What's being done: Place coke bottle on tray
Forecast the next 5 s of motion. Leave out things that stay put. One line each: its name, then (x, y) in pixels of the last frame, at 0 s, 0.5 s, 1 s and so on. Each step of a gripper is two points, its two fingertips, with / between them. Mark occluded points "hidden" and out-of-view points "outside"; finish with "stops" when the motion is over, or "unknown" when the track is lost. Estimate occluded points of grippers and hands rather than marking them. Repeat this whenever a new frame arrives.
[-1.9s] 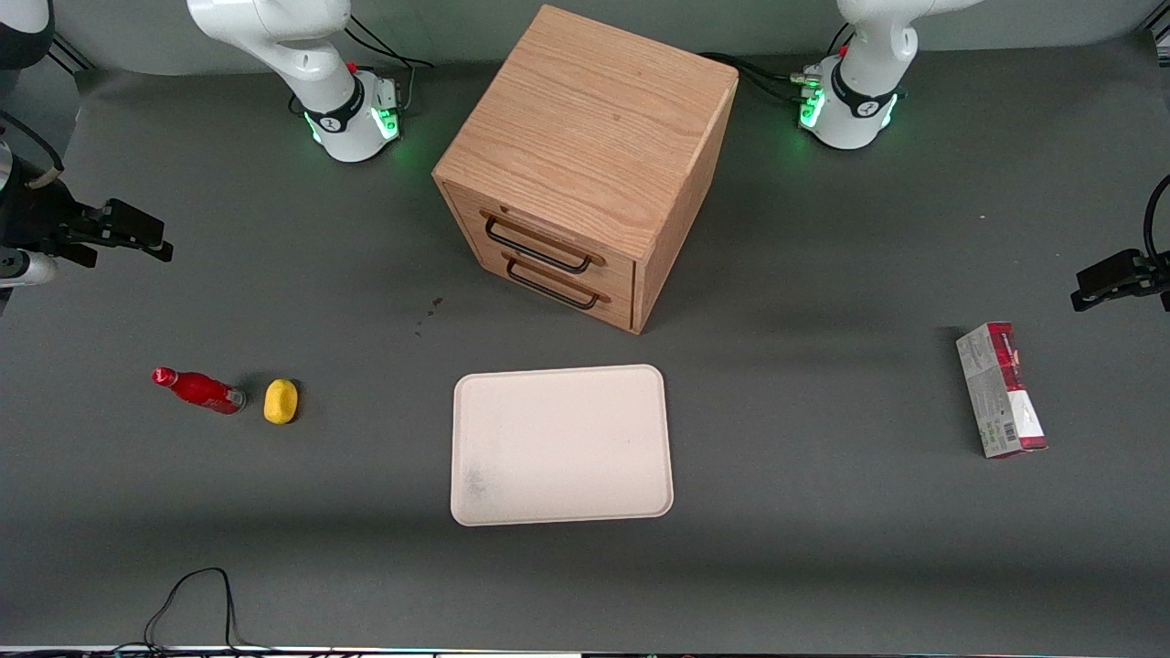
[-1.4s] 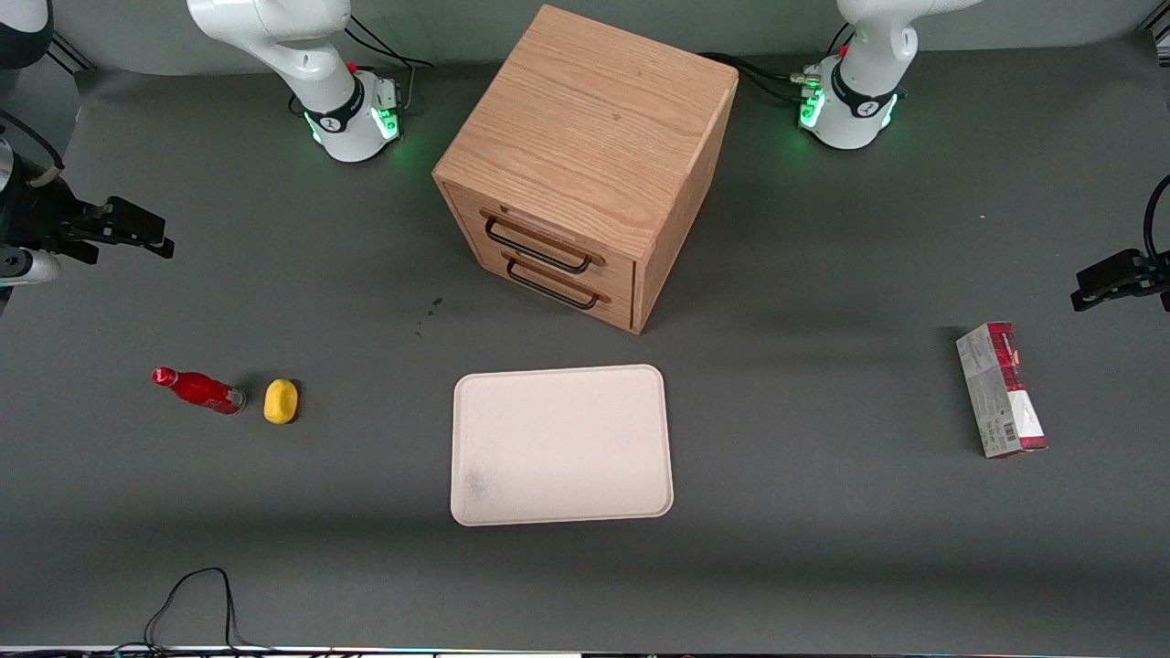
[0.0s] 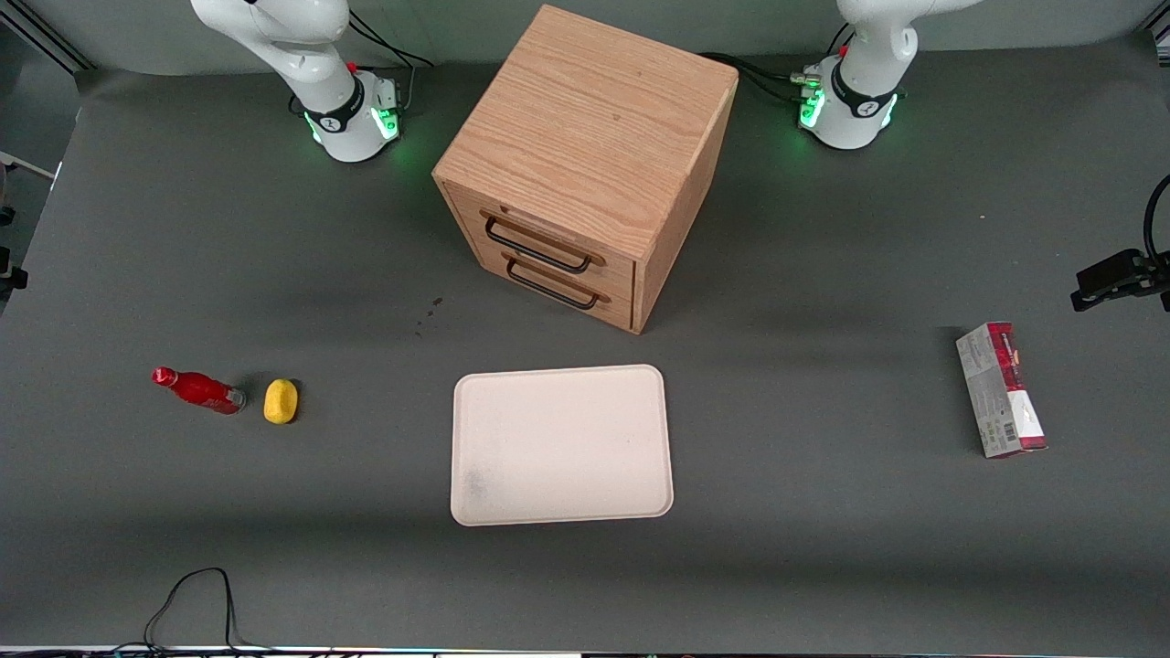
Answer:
gripper: outside/(25, 283) outside/(61, 296) (70, 368)/(129, 358) (121, 376)/(175, 367) (136, 374)/(188, 365) (144, 374)/(193, 366) (169, 372)/(178, 371) (172, 371)/(173, 371) (154, 374)/(189, 368) (117, 372)/(172, 363) (42, 362)/(108, 349)

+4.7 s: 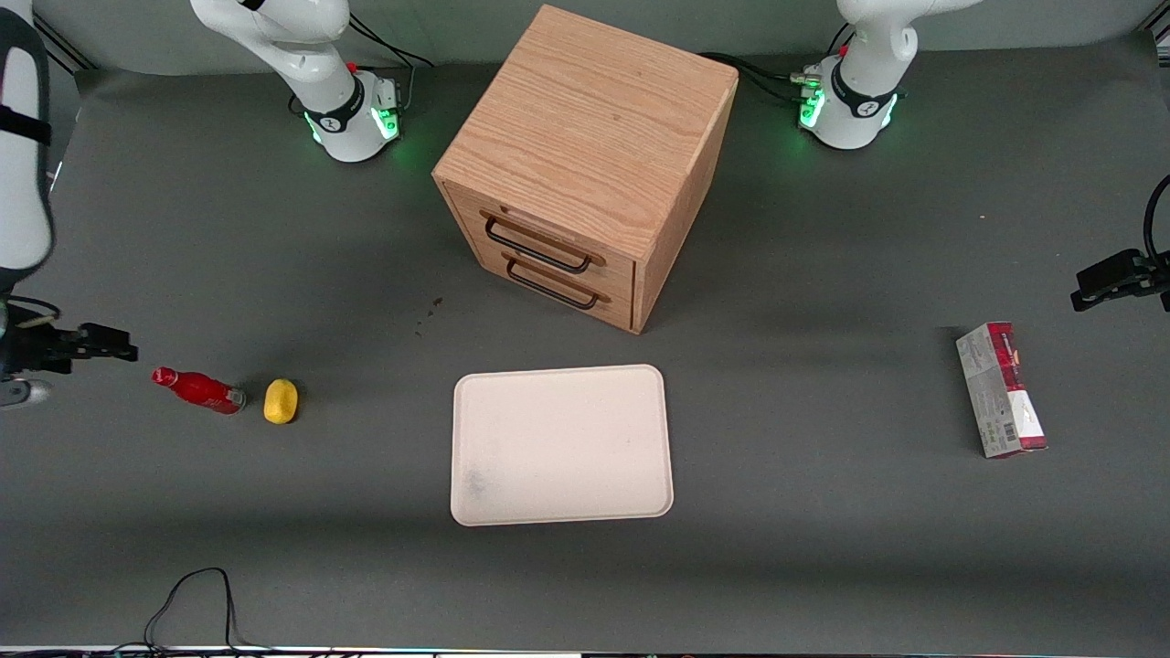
red coke bottle: (203, 391) (203, 391) (203, 391) (203, 391) (203, 391) (203, 391) (201, 386) (178, 370) (104, 326) (106, 320) (262, 380)
gripper: (77, 367)/(137, 356) (51, 366)/(116, 353) (115, 401)/(172, 390) (148, 394)/(200, 384) (143, 383)/(196, 374) (149, 381)/(194, 374) (166, 380)/(184, 377) (146, 357)/(163, 353) (38, 309)/(61, 305) (21, 292)/(47, 290) (231, 370)/(252, 374)

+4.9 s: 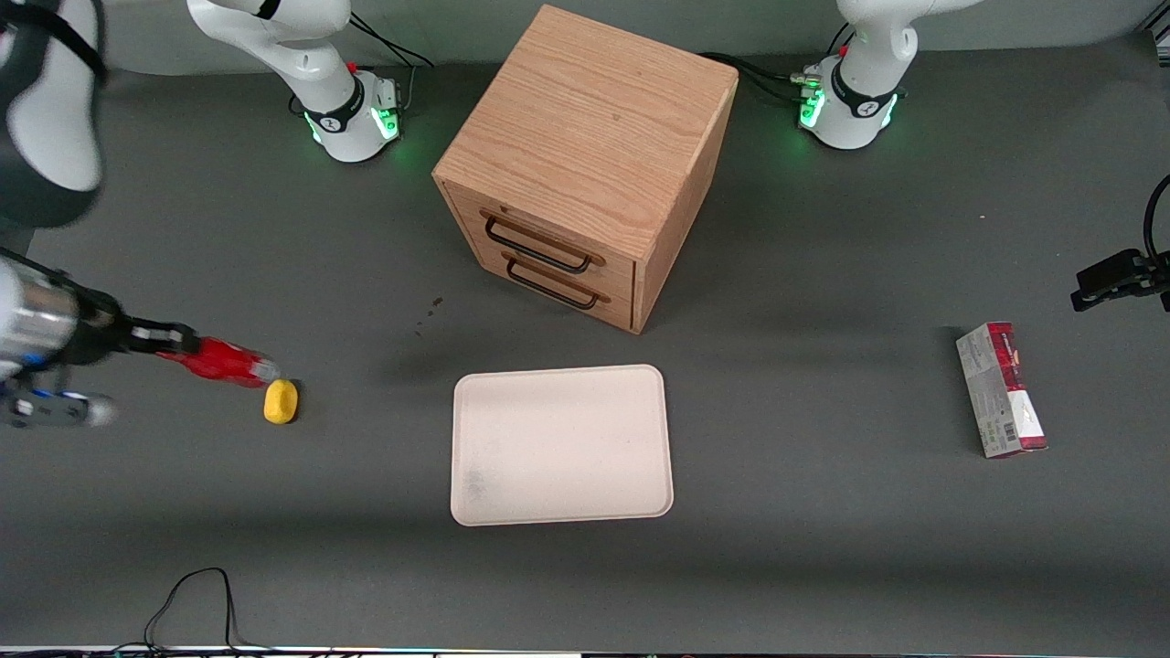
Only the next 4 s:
red coke bottle: (219, 360) (371, 432) (405, 446) (440, 460) (464, 470) stops
gripper: (177, 346)/(199, 348) (346, 417)/(365, 423) (412, 443)/(430, 449) (440, 451)/(457, 459) (442, 452)/(460, 460) (423, 446)/(473, 469) (400, 428)/(453, 451) (269, 370)/(333, 377) (167, 279)/(233, 274)

